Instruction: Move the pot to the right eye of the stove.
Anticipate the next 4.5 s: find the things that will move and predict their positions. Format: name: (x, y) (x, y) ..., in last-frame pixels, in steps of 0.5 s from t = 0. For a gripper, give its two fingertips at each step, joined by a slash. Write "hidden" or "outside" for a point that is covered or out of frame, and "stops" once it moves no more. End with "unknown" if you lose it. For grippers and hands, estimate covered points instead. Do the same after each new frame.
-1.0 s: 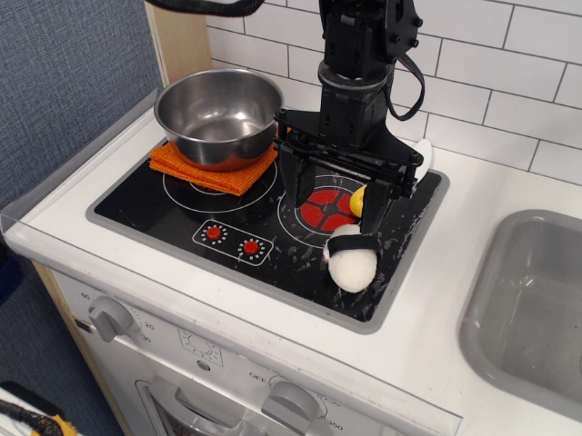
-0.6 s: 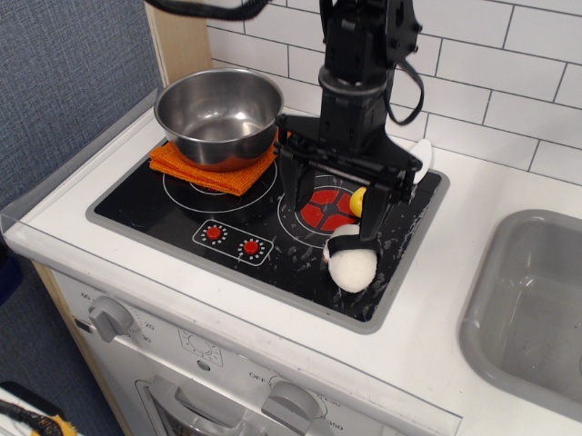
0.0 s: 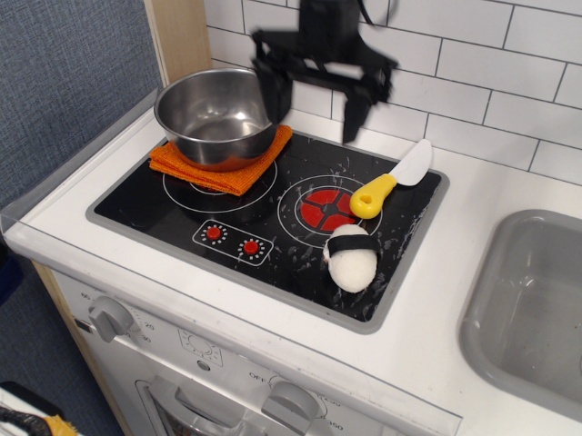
stainless steel pot: (219, 119) (219, 119) (219, 119) (211, 109) (203, 98) (264, 123) (325, 148) (322, 151) stops
toy knife with yellow handle: (390, 182) (390, 182) (390, 182) (390, 182) (390, 182) (391, 182) (391, 182) (399, 184) stops
black robot gripper: (276, 123)/(348, 143) (252, 117)/(312, 131) (252, 141)/(295, 155) (252, 131)/(280, 142) (252, 122)/(265, 128) (309, 153)/(321, 161) (366, 184)/(377, 194) (357, 184)/(380, 207) (326, 136)/(388, 162) (314, 135)/(378, 164)

